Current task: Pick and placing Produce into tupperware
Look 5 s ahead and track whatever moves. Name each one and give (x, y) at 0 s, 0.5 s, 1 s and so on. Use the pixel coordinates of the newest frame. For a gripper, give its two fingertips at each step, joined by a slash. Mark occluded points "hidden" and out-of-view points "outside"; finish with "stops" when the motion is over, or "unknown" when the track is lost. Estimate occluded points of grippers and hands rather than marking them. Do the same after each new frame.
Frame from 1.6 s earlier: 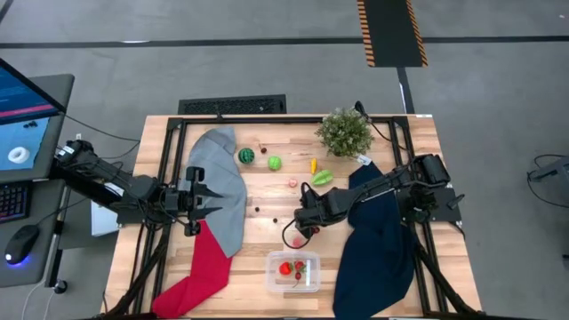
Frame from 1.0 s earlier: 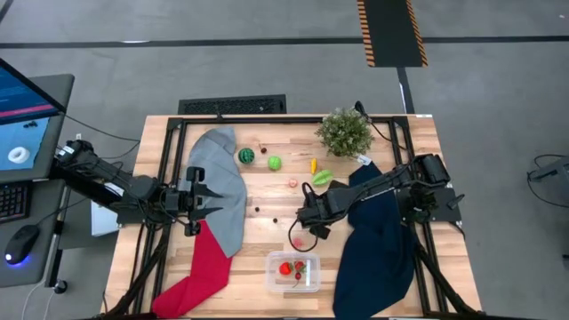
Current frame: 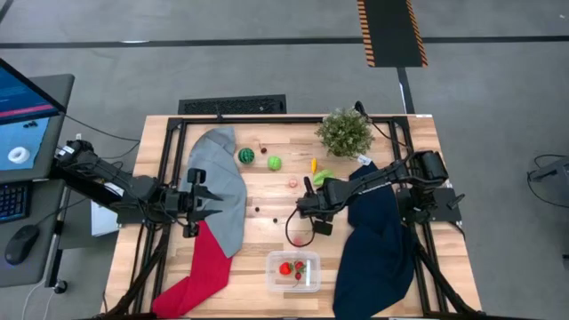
robot's right gripper: (324, 212)/(325, 204) (324, 210)/(325, 204) (325, 213)/(325, 211) (322, 207)/(323, 199) (321, 207)/(321, 201) (322, 207)/(322, 207) (313, 223)/(313, 223) (304, 260)/(304, 260) (302, 260)/(302, 255) (315, 233)/(316, 228) (304, 232)/(305, 228)

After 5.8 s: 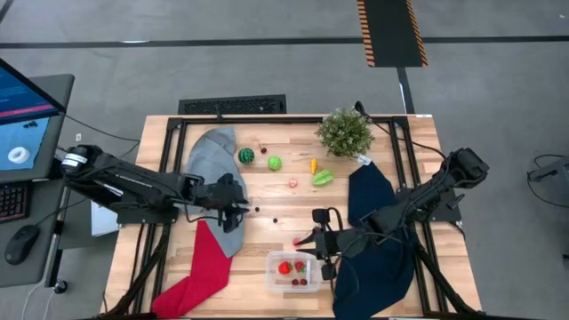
robot's left gripper: (249, 203)/(250, 209) (254, 202)/(255, 210) (254, 197)/(255, 209) (254, 199)/(255, 211) (258, 203)/(258, 214) (258, 204)/(258, 211) (257, 206)/(257, 212) (260, 209)/(260, 211) (271, 222)/(271, 224) (274, 247)/(273, 250) (275, 267)/(274, 270)
robot's right gripper: (297, 250)/(296, 244) (302, 261)/(300, 256) (304, 268)/(303, 262) stops

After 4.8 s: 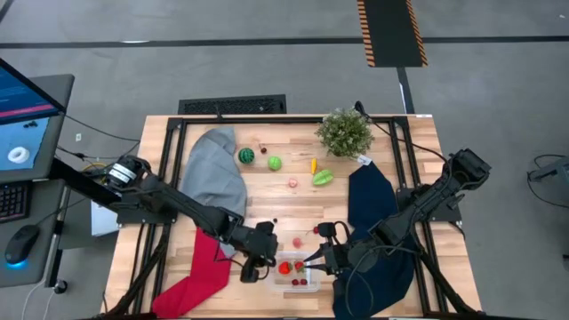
robot's left gripper: (275, 263)/(274, 266) (277, 271)/(276, 274) (281, 269)/(279, 275) (285, 264)/(280, 277) (291, 263)/(285, 276) (257, 220)/(254, 234) (239, 200)/(237, 214) stops
robot's right gripper: (305, 267)/(304, 261) (305, 267)/(304, 261) (305, 267)/(304, 261) (305, 266)/(304, 260) (308, 229)/(308, 224) (323, 200)/(323, 194) (326, 207)/(326, 203) (321, 226)/(321, 215) (311, 228)/(311, 220) (309, 228)/(309, 221) (311, 233)/(311, 226)

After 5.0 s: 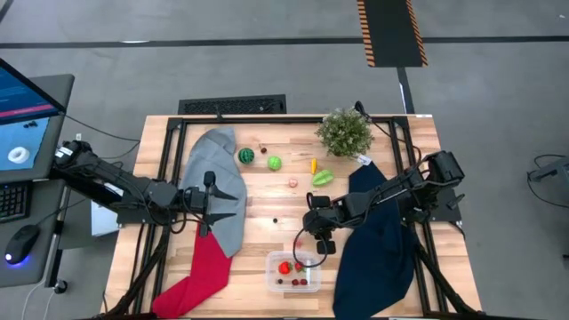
robot's right gripper: (311, 233)/(311, 226) (311, 236)/(311, 232) (314, 230)/(314, 227) (317, 237)/(317, 228) (318, 232)/(320, 222) (319, 234)/(321, 224) (319, 235)/(320, 229) (320, 232)/(320, 231) (303, 229)/(303, 229) (290, 260)/(290, 259) (287, 260)/(288, 256)

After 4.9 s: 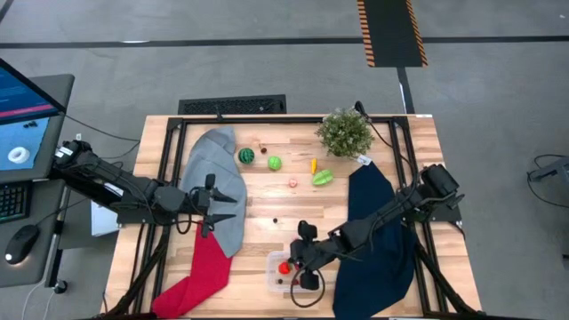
robot's right gripper: (289, 262)/(289, 260) (289, 251)/(289, 240) (314, 208)/(315, 197) (317, 188)/(318, 179) (322, 201)/(321, 191) (324, 207)/(322, 187) (323, 222)/(320, 200) (309, 225)/(313, 203) (320, 206)/(320, 184) (324, 195)/(323, 174) (324, 191)/(324, 171)

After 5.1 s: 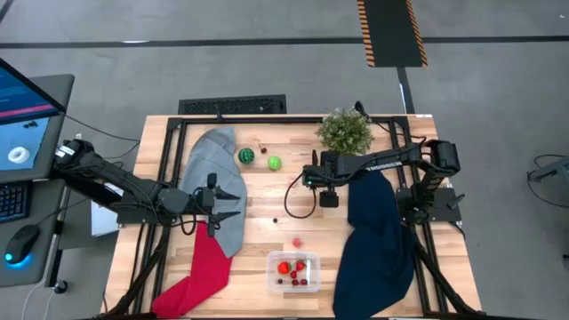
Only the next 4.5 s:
light green starfruit: hidden hidden hidden hidden hidden (322, 180) hidden hidden hidden (304, 262)
robot's right gripper: (325, 190)/(325, 170) (323, 188)/(323, 168) (321, 189)/(322, 169) (320, 189)/(321, 169) (323, 191)/(324, 171) (324, 187)/(325, 176) (323, 196)/(324, 186) (315, 206)/(315, 196) (306, 241)/(306, 230) (306, 275)/(306, 263)

